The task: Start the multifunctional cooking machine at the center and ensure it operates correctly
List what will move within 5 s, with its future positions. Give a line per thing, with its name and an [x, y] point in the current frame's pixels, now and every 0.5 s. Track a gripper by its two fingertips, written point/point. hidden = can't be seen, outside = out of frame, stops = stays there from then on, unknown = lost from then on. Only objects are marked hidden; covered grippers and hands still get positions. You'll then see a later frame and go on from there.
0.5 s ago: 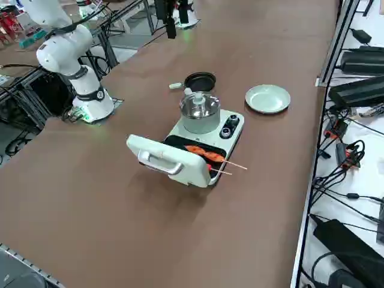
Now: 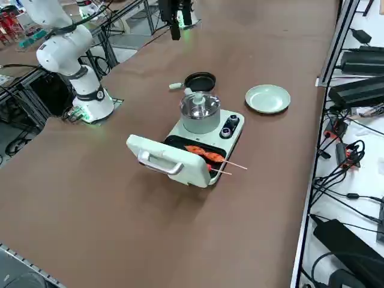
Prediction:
gripper: [177, 40]/[189, 27] [203, 63]/[212, 49] [229, 91]/[234, 77] [232, 111]/[235, 96] [232, 118]/[233, 107] [232, 122]/[233, 111] [233, 123]/[233, 114] stops

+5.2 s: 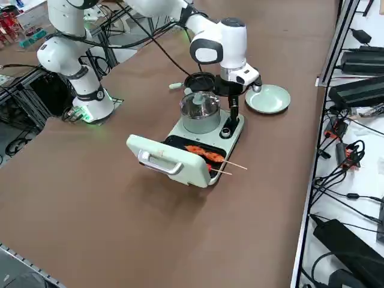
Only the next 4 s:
gripper: [234, 122]/[233, 116] [235, 122]/[232, 117] [237, 121]/[230, 117] [237, 121]/[229, 118] [237, 121]/[229, 118] [240, 126]/[227, 118] [244, 126]/[231, 114] [247, 118]/[236, 105] [239, 89]/[237, 74]

